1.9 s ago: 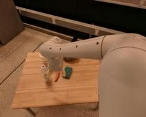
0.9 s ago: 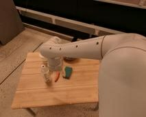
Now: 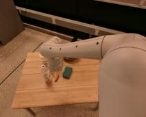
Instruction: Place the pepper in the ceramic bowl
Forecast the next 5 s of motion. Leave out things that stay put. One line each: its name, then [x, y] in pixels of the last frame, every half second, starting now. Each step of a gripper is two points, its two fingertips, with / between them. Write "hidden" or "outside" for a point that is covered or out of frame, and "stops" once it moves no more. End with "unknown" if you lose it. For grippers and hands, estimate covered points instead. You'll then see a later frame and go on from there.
robot's right gripper: [54, 77]/[62, 76] [57, 76]/[58, 76] [58, 74]/[59, 74] [58, 72]/[60, 72] [54, 74]/[62, 73] [52, 72]/[68, 70] [53, 72]/[69, 70] [54, 69]/[69, 67] [55, 67]/[70, 65] [53, 68]/[67, 65] [52, 69]/[65, 65]

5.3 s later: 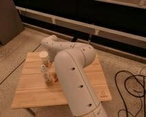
red pepper: [58, 74] [58, 74] [58, 74] [58, 74] [58, 74] [58, 74] [57, 74] [56, 69] [56, 62] [57, 58] [65, 50]
robot's right gripper: [52, 69]/[61, 66] [55, 62]/[62, 62] [52, 67]/[63, 66] [52, 71]/[63, 70] [52, 71]/[63, 70] [51, 72]/[61, 71] [53, 73]/[59, 72] [56, 71]/[57, 71] [57, 59]/[58, 59] [57, 54]/[58, 54] [65, 46]/[66, 46]

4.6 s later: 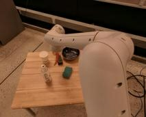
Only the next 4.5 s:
red pepper: [57, 58] [67, 48] [68, 48] [73, 45] [73, 46] [70, 46] [69, 49] [69, 51] [69, 52] [69, 53]
robot's right gripper: [57, 54]/[58, 54] [68, 45]/[69, 45] [69, 44]/[70, 44] [75, 41]/[75, 42] [74, 43]/[75, 43] [71, 44]/[72, 44] [70, 47]/[70, 47] [71, 49]/[71, 50] [67, 49]/[74, 51] [66, 49]/[76, 51]

